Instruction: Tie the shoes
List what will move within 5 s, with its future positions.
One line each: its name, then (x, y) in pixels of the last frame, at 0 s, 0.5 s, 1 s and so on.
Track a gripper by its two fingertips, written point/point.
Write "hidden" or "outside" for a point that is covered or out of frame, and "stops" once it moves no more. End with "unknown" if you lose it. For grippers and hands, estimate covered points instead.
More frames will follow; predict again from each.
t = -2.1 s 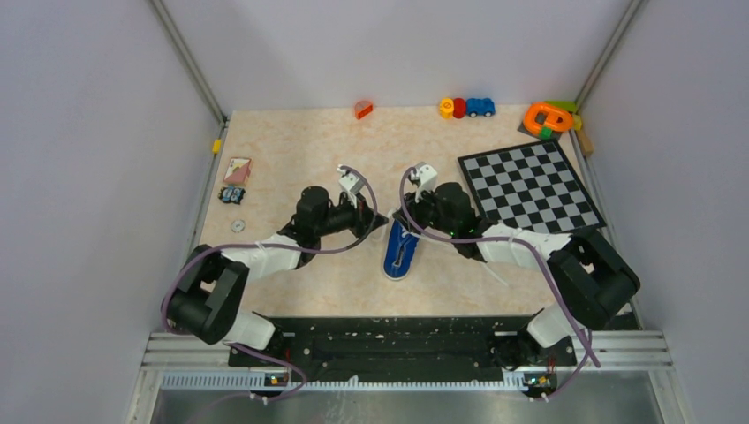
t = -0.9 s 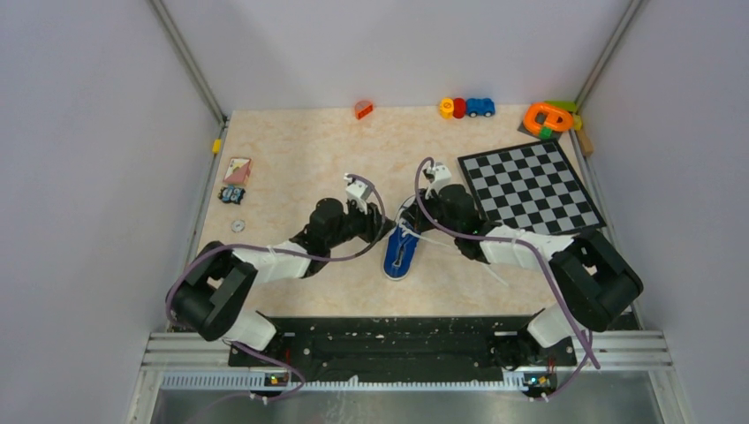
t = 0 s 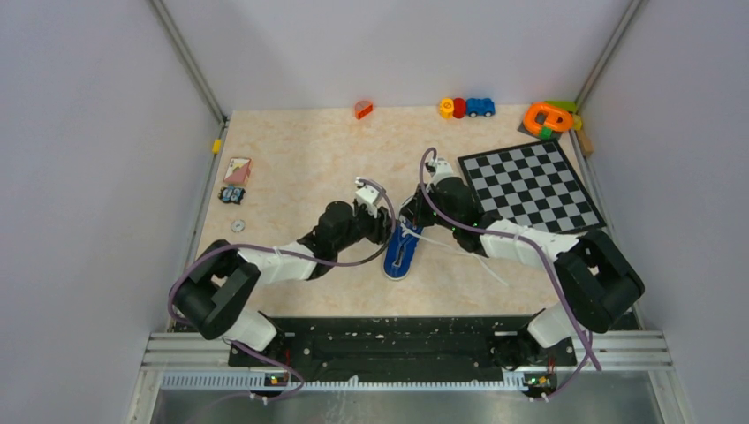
robot's left gripper: (390, 215)/(400, 222) (397, 216)/(404, 221) (402, 217)/(402, 217) (403, 218)/(403, 218) (401, 219)/(401, 219) (394, 218)/(394, 218) (394, 215)/(397, 217) (394, 212)/(399, 214) (395, 209)/(395, 209) stops
robot's right gripper: (402, 210)/(402, 210) (400, 209)/(400, 209) (403, 205)/(410, 204) (444, 208)/(444, 208) (425, 212)/(425, 212) (417, 202)/(424, 203) (449, 227)/(468, 229) (450, 240)/(468, 242) (458, 243)/(476, 250) (458, 244)/(466, 262) (453, 241)/(456, 258)

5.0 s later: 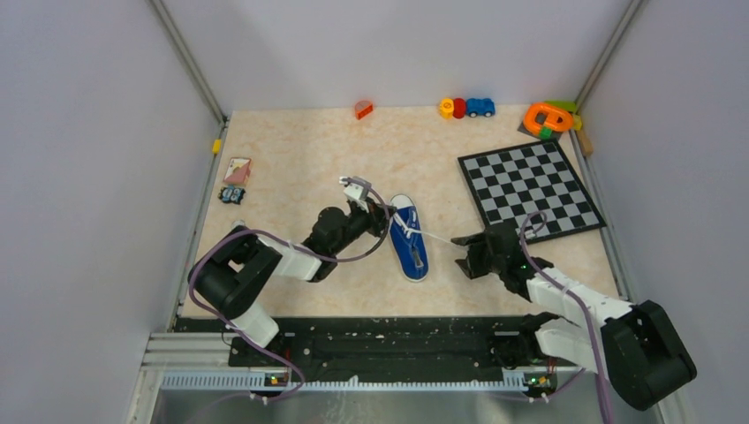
white shoelace: (431, 235) (428, 234) (424, 231) (419, 229) (414, 227) stops
robot's left gripper: (395, 207)/(395, 207) (393, 206)/(393, 206) (388, 210)/(388, 210) (394, 220)/(394, 220) (400, 222)/(400, 222) (409, 221)/(409, 221) (411, 226)/(411, 226) (411, 224)/(411, 224) (399, 215)/(399, 215) stops
robot's right gripper: (454, 240)/(457, 258) (456, 241)/(456, 241) (462, 223)/(462, 223) (436, 204)/(436, 204) (430, 207)/(430, 207) (423, 201)/(423, 201) (404, 198)/(404, 198) (400, 194)/(404, 194) (402, 193)/(413, 195) (404, 206)/(414, 205) (401, 205)/(406, 205)

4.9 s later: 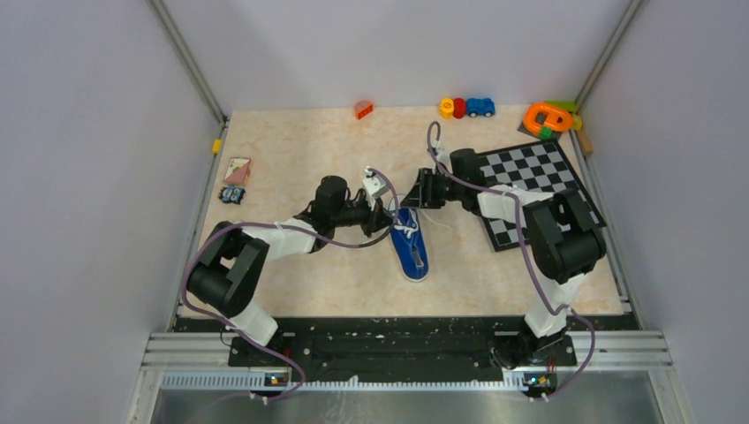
robot's left gripper: (397, 220)/(397, 220) (397, 220)/(397, 220) (400, 215)/(400, 215) (406, 219)/(406, 219) (410, 220)/(410, 220) (411, 220)/(411, 220) (411, 219)/(411, 219) (410, 217)/(410, 217) (410, 216)/(410, 216) (399, 211)/(406, 227) (365, 202)/(387, 225)

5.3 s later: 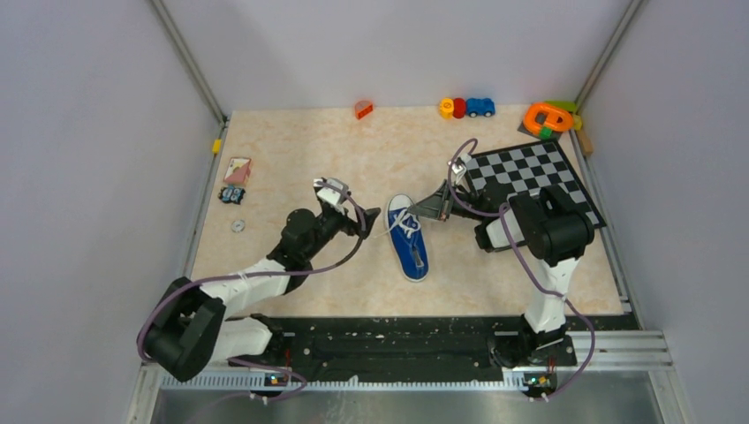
robot's left gripper: (353, 194)/(380, 209) (385, 206)/(400, 218) (394, 209)/(405, 218) (392, 212)/(404, 222) (395, 211)/(407, 222) (403, 213)/(406, 216) (406, 215)/(406, 215) stops

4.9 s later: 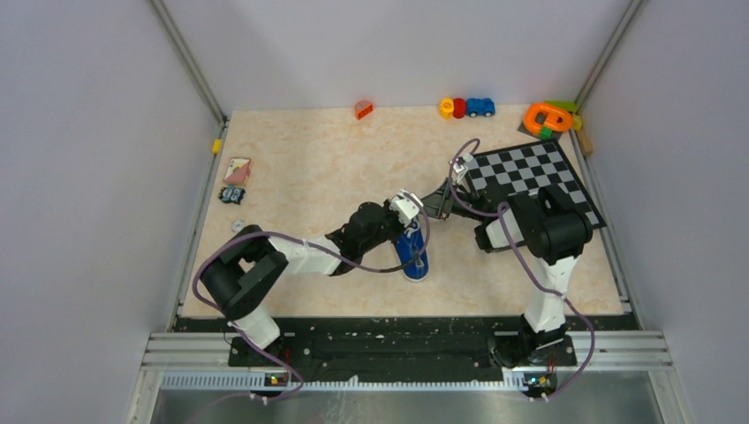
robot's left gripper: (410, 215)/(410, 215) (410, 214)/(410, 214) (413, 216)/(413, 216) (413, 216)/(413, 216) (409, 215)/(413, 220) (382, 205)/(399, 219) (355, 192)/(382, 200) (382, 189)/(400, 193) (395, 202)/(407, 200) (402, 211)/(410, 208) (410, 208)/(410, 208)
robot's right gripper: (408, 205)/(408, 206) (408, 207)/(409, 207) (408, 207)/(409, 207) (408, 207)/(409, 207) (409, 207)/(409, 207) (409, 208)/(409, 208) (405, 214)/(405, 214) (403, 217)/(403, 217) stops

